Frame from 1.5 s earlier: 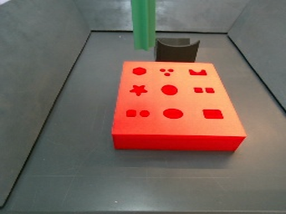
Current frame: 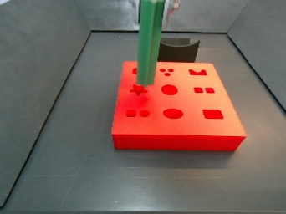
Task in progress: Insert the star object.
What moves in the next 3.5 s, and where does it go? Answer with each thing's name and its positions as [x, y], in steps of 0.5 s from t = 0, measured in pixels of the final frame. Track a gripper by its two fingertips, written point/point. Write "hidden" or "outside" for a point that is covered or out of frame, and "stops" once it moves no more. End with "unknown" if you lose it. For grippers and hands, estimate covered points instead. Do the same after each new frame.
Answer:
green star peg: [149, 44] [149, 44] [142, 43] [136, 54] [137, 56] [138, 59] [135, 70] [133, 81]
gripper: [162, 27]/[140, 24] [162, 29]/[140, 27] [155, 24]/[134, 20] [147, 40]/[126, 37] [148, 40]/[128, 37] [148, 43]/[128, 40] [145, 57]/[126, 53] [142, 70]/[124, 66]

